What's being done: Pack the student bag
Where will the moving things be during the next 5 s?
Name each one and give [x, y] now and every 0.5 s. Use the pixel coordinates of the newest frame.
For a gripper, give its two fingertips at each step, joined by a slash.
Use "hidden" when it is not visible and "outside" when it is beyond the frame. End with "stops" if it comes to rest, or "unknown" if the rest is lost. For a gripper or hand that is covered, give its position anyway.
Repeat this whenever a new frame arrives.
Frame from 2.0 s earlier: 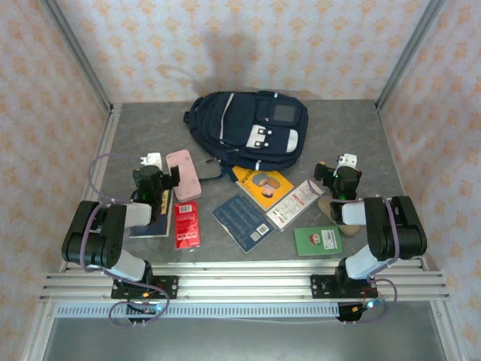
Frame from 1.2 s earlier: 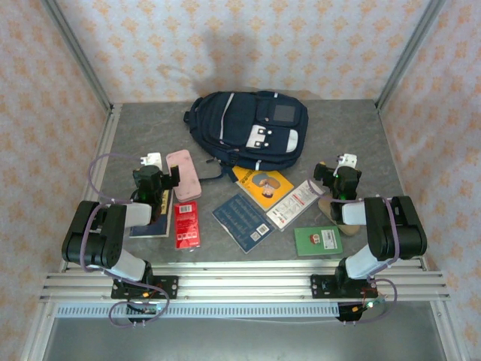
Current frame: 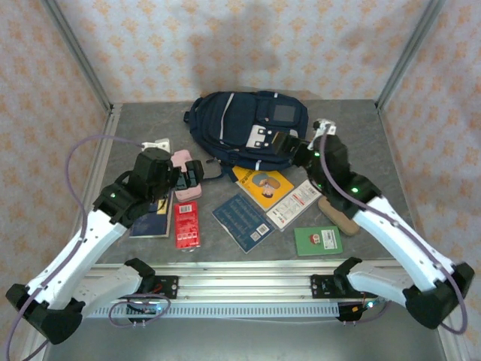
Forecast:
navy blue backpack: [249, 130] [249, 130] [257, 134] [265, 137] [272, 140] [273, 141] [272, 142] [270, 143] [268, 143] stops
robot's left gripper: [168, 170]/[197, 165] [168, 185]/[196, 179] [163, 185]/[191, 179] [159, 184]/[187, 177] [158, 185]/[187, 178] [166, 188]/[192, 183] [179, 193]/[202, 189] [181, 194]/[204, 190] [181, 195]/[204, 191] [195, 197]/[217, 197] [219, 187]/[235, 192]
robot's right gripper: [281, 136]/[307, 143] [274, 160]/[283, 176] [268, 158]/[270, 165] [292, 146]/[292, 146] [316, 152]/[326, 162] [263, 132]/[275, 134] [252, 151]/[256, 151] [251, 151]/[255, 151] [246, 156]/[248, 156] [250, 141]/[250, 141] [252, 133]/[252, 133]

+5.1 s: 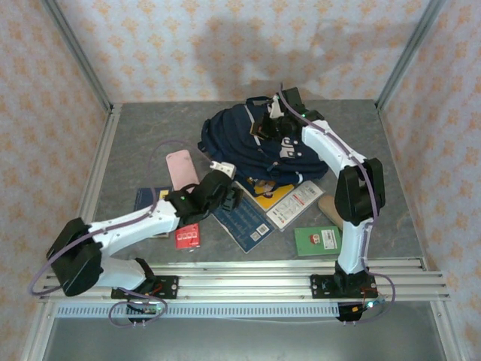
navy blue backpack: [265, 144] [261, 144] [262, 146] [261, 147] [261, 148] [260, 149] [262, 150] [265, 151] [267, 152] stops
robot's left gripper: [222, 185]/[238, 190] [237, 179]/[250, 186] [234, 187]/[249, 198] [246, 184]/[255, 192] [247, 183]/[250, 186] [246, 183]/[247, 183] [244, 183]/[244, 183] [230, 177]/[230, 177] [237, 188]/[244, 192] [241, 185]/[254, 191] [245, 183]/[257, 187]
robot's right gripper: [252, 132]/[252, 132] [253, 128]/[253, 128] [255, 131]/[255, 131] [254, 130]/[254, 130] [254, 130]/[254, 131] [254, 131]/[254, 131] [256, 136]/[256, 136] [260, 142]/[260, 142] stops

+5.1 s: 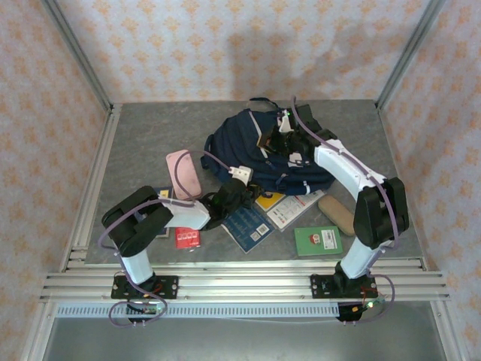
robot's left gripper: [247, 183]/[255, 186] [251, 186]/[251, 186] [243, 186]/[243, 186] [242, 188]/[242, 188] [242, 189]/[242, 189] [252, 194]/[252, 194] [254, 194]/[254, 194] [241, 191]/[249, 194] [236, 192]/[246, 195] [232, 193]/[247, 197] [237, 191]/[252, 194]
robot's right gripper: [258, 144]/[258, 144] [258, 145]/[258, 145] [258, 148]/[258, 148] [259, 147]/[265, 150] [288, 162]/[291, 167] [272, 181]/[276, 196] [276, 190]/[276, 194] [274, 185]/[279, 198] [280, 190]/[283, 205] [277, 188]/[277, 188] [278, 184]/[278, 185]

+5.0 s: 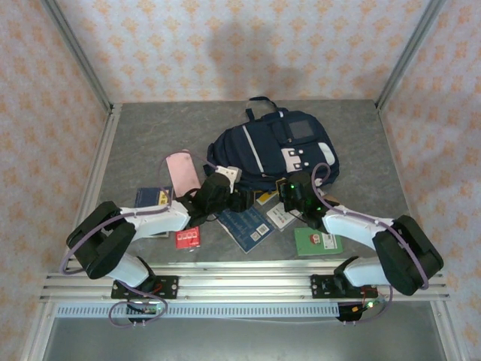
robot's left gripper: [237, 191]/[252, 194] [248, 190]/[261, 190] [252, 194]/[259, 193] [257, 194]/[257, 194] [250, 193]/[250, 193] [236, 190]/[237, 190] [237, 184]/[237, 185] [239, 189]/[239, 189] [238, 191]/[239, 191] [236, 192]/[237, 192] [232, 187]/[233, 187]
robot's right gripper: [278, 184]/[279, 185] [280, 184]/[280, 185] [280, 183]/[280, 184] [279, 182]/[279, 184] [283, 183]/[283, 184] [291, 184]/[292, 185] [292, 173]/[303, 179] [264, 175]/[275, 167] [250, 191]/[257, 177] [253, 184]/[253, 184] [256, 181]/[256, 181]

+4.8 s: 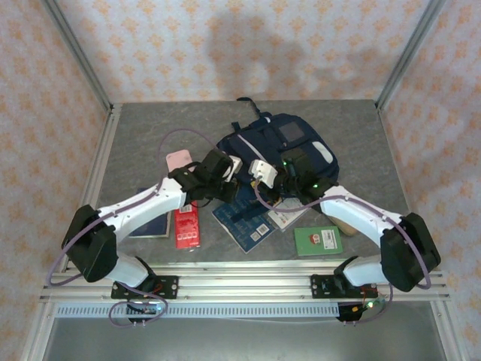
navy blue backpack: [277, 157] [277, 158] [274, 157] [268, 159] [262, 159] [257, 159] [254, 158] [255, 158] [257, 158] [262, 157] [264, 158]
robot's left gripper: [233, 189]/[233, 189] [228, 186]/[229, 186] [224, 187]/[224, 187] [222, 181]/[223, 181] [228, 190]/[228, 190] [236, 197]/[236, 198] [246, 198]/[247, 198] [251, 197]/[251, 197] [250, 198]/[250, 198] [242, 194]/[242, 194] [234, 195]/[234, 195]
robot's right gripper: [254, 182]/[254, 182] [259, 183]/[259, 183] [265, 186]/[266, 180] [292, 162]/[292, 162] [309, 200]/[309, 200] [296, 169]/[300, 172] [293, 173]/[299, 186] [274, 179]/[277, 193] [279, 179]/[279, 180] [290, 178]/[290, 178] [291, 175]/[296, 182]

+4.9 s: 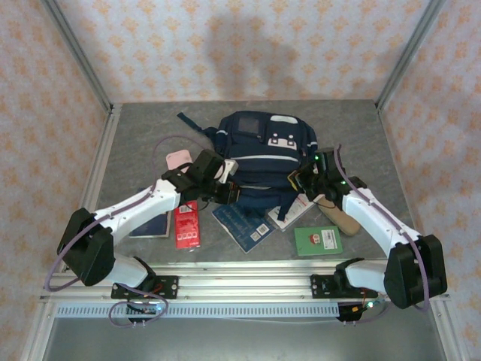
navy blue backpack: [265, 158] [262, 158] [263, 159] [263, 160] [264, 159] [265, 160] [269, 159] [272, 160] [274, 162] [275, 164] [276, 165]
robot's left gripper: [235, 195]/[236, 195] [234, 192]/[234, 192] [237, 194]/[237, 194] [238, 195]/[239, 195] [237, 189]/[237, 190] [229, 183]/[229, 183] [224, 179]/[224, 179] [230, 168]/[230, 168] [226, 170]/[226, 170] [235, 175]/[236, 175] [233, 178]/[233, 178]
robot's right gripper: [292, 179]/[293, 180] [278, 165]/[290, 165] [259, 197]/[266, 178] [250, 196]/[253, 182] [255, 187]/[255, 186] [262, 185]/[262, 184] [269, 189]/[270, 188] [272, 188]/[272, 188] [260, 189]/[266, 175] [244, 180]/[252, 171] [247, 179]/[247, 178]

